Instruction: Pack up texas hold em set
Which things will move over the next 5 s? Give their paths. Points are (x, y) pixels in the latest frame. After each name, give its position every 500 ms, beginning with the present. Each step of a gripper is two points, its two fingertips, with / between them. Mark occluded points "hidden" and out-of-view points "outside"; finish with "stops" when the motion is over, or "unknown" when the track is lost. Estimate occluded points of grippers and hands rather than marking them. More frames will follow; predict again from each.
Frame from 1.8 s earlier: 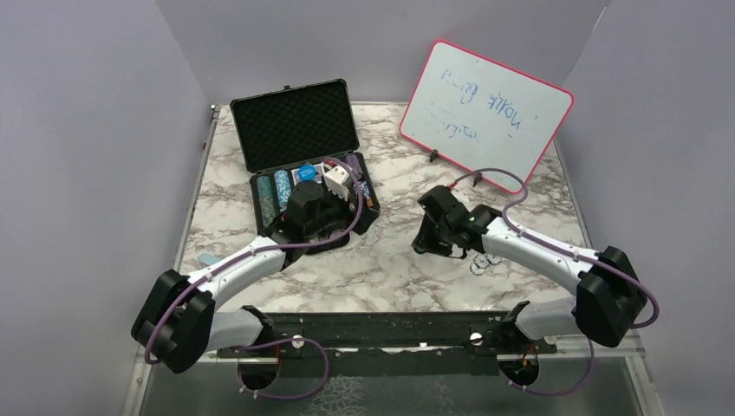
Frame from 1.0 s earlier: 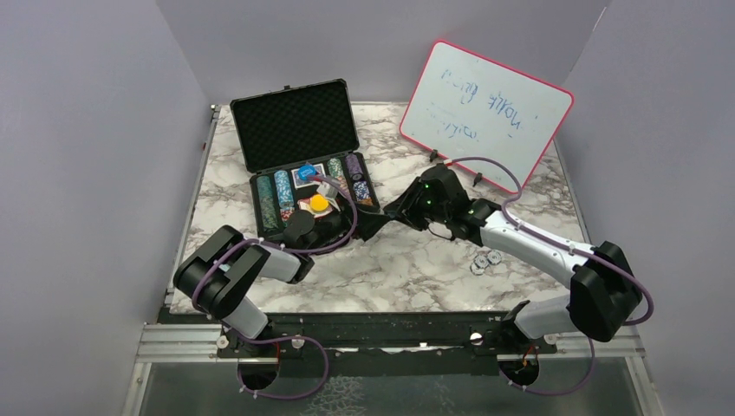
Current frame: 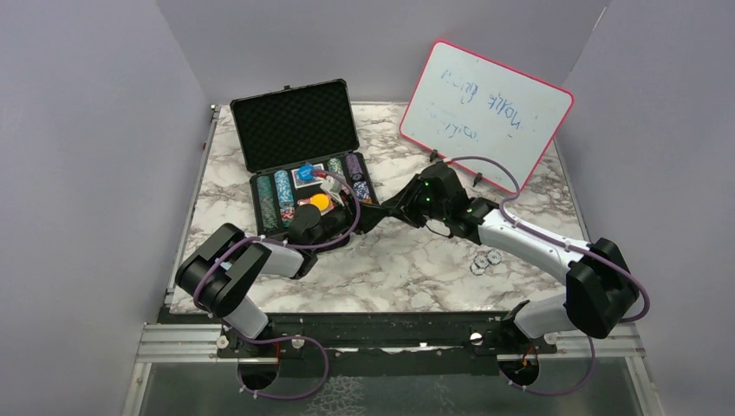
robot's left gripper: (382, 206)/(387, 209) (385, 208)/(385, 208) (350, 181)/(350, 181) (318, 220)/(318, 220) (298, 224)/(298, 224) (288, 221)/(288, 221) (288, 215)/(290, 223) (307, 164)/(315, 177) (317, 135)/(331, 142) (306, 130)/(323, 130) (306, 129)/(323, 130)
robot's right gripper: (384, 206)/(392, 214) (380, 202)/(395, 214) (407, 182)/(427, 196) (415, 188)/(437, 199) (417, 189)/(439, 200) (417, 189)/(438, 201) (419, 189)/(440, 201) (466, 209)/(488, 225) (484, 242)/(508, 261) (484, 253)/(495, 262) (481, 249)/(500, 262)

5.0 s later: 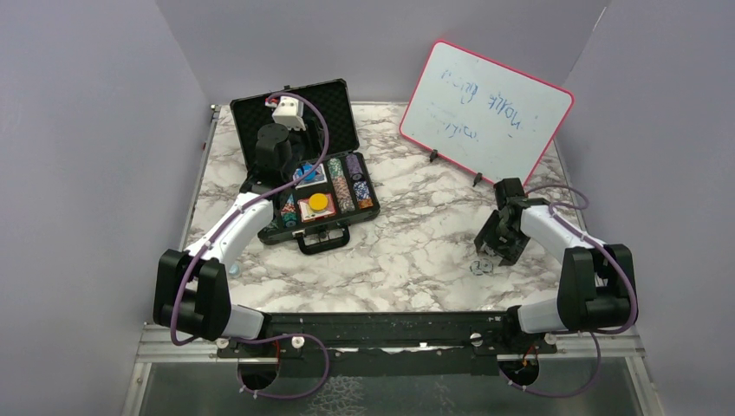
white and blue poker chip: (487, 263) (484, 263) (481, 264) (480, 264) (477, 264) (486, 246) (490, 243) stops
white and blue poker chip: (483, 265) (481, 265) (480, 265) (480, 265) (477, 265) (487, 249) stops
white and blue poker chip: (477, 269) (477, 269) (477, 269) (477, 269) (476, 267) (487, 253) (490, 249) stops
robot's right gripper: (480, 250)/(500, 263) (479, 259)/(490, 266) (476, 260)/(488, 267) (472, 261)/(489, 271) (471, 265)/(482, 271) (478, 237)/(489, 244) (485, 237)/(495, 244) (486, 244)/(496, 251) (483, 241)/(500, 255) (487, 245)/(500, 257) (489, 245)/(499, 252)

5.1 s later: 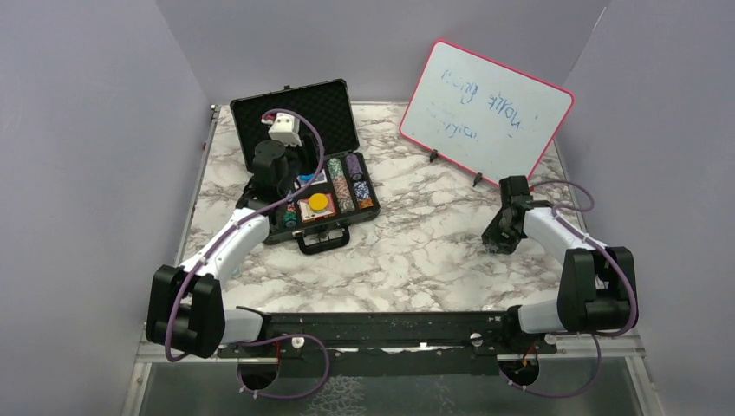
white and blue poker chip: (491, 245) (471, 223) (488, 240) (489, 242) (489, 242) (489, 242) (488, 242) (470, 241) (478, 236) (455, 221) (433, 207)
white and blue poker chip: (491, 246) (471, 224) (488, 242) (489, 244) (489, 244) (489, 244) (488, 244) (470, 242) (478, 237) (455, 222) (433, 208)
white and blue poker chip: (491, 247) (489, 244) (489, 244) (489, 244) (489, 244) (489, 244) (488, 244) (471, 243) (482, 240) stops
robot's left gripper: (304, 146)/(322, 146) (331, 168)/(344, 164) (340, 177)/(352, 174) (343, 177)/(355, 175) (343, 179)/(355, 177) (344, 179)/(356, 178) (351, 184)/(365, 184) (374, 199)/(388, 200) (382, 203)/(396, 203) (402, 209)/(416, 212) (412, 209)/(422, 209)
robot's right gripper: (487, 243)/(497, 250) (467, 218)/(477, 224) (484, 236)/(494, 243) (485, 242)/(495, 249) (487, 239)/(500, 249) (487, 238)/(498, 247) (484, 238)/(494, 245) (466, 237)/(475, 245) (476, 228)/(486, 235) (435, 214)/(443, 223) (423, 200)/(430, 210)

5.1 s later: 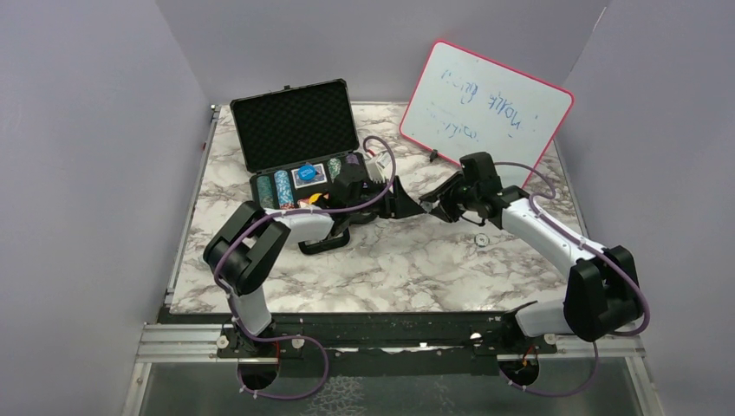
white and blue poker chip: (428, 205) (425, 203) (421, 200) (390, 182) hidden hidden hidden (357, 176) stops
white and blue poker chip: (428, 206) (425, 204) (421, 201) (390, 183) hidden hidden hidden (358, 178) stops
robot's left gripper: (413, 209)/(423, 210) (423, 205)/(424, 205) (418, 202)/(418, 202) (379, 163)/(379, 163) (364, 178)/(364, 178) (358, 177)/(359, 177) (357, 170)/(362, 178) (354, 159)/(360, 167) (326, 107)/(353, 120) (286, 103)/(317, 104) (282, 108)/(314, 109)
robot's right gripper: (422, 200)/(428, 210) (419, 199)/(425, 209) (413, 182)/(430, 201) (432, 173)/(452, 188) (438, 182)/(458, 197) (438, 185)/(459, 199) (439, 187)/(459, 201) (464, 200)/(484, 215) (480, 223)/(501, 238) (477, 232)/(492, 241) (473, 235)/(485, 241)

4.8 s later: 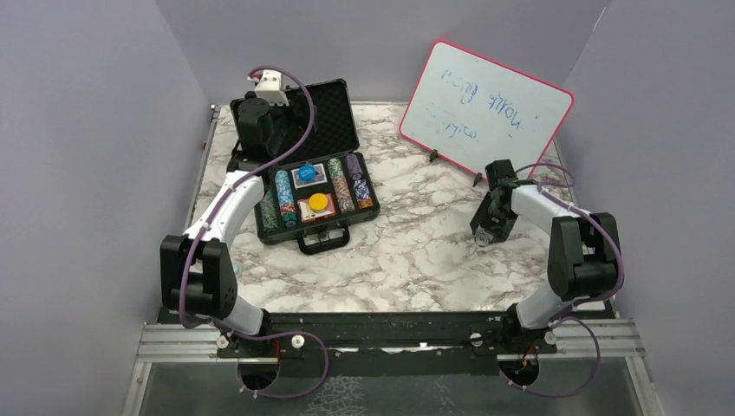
white and blue poker chip: (482, 240) (475, 239) (456, 207) (440, 179) (439, 177) (438, 177) (432, 177) (419, 174) (385, 159) hidden hidden
robot's left gripper: (281, 106)/(314, 106) (294, 114)/(325, 115) (391, 167)/(412, 175) (430, 183)/(445, 191) (430, 181)/(440, 183) (433, 179)/(439, 181) (435, 179)/(435, 179) (416, 177)/(416, 177) (381, 161)/(381, 161) (358, 178)/(358, 178) (351, 170)/(356, 179)
robot's right gripper: (474, 233)/(490, 241) (471, 235)/(482, 240) (451, 193)/(460, 200) (438, 173)/(445, 180) (437, 171)/(443, 179) (436, 171)/(443, 178) (434, 169)/(443, 179) (441, 171)/(457, 186) (444, 179)/(460, 194) stops

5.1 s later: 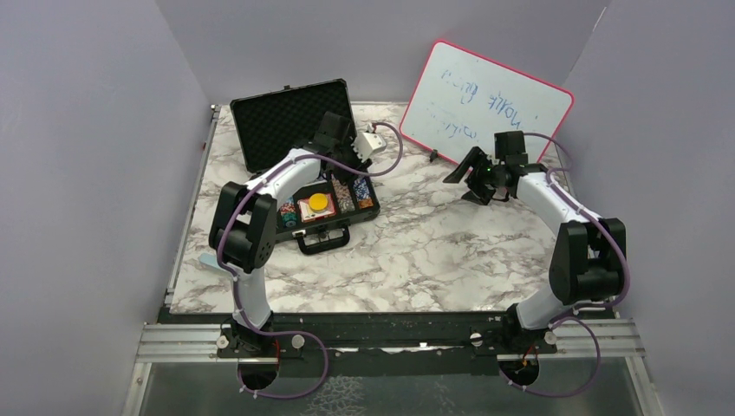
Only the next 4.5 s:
black poker case: (304, 163) (304, 163) (304, 163) (304, 163) (304, 163) (304, 163) (304, 163) (304, 163) (305, 162) (310, 185)
robot's left gripper: (351, 169)/(356, 178) (357, 169)/(358, 171) (358, 174)/(358, 174) (357, 139)/(365, 149) (276, 113)/(294, 115) (238, 119)/(252, 114) (232, 124)/(242, 120) (234, 123)/(239, 121) (235, 123)/(235, 123) (242, 183)/(251, 178)
robot's right gripper: (446, 181)/(462, 196) (444, 183)/(460, 198) (444, 184)/(459, 199) (443, 180)/(459, 194) (444, 178)/(459, 193) (444, 179)/(459, 193) (441, 175)/(456, 188) (439, 160)/(454, 171) (415, 147)/(432, 153) (394, 154)/(412, 158)

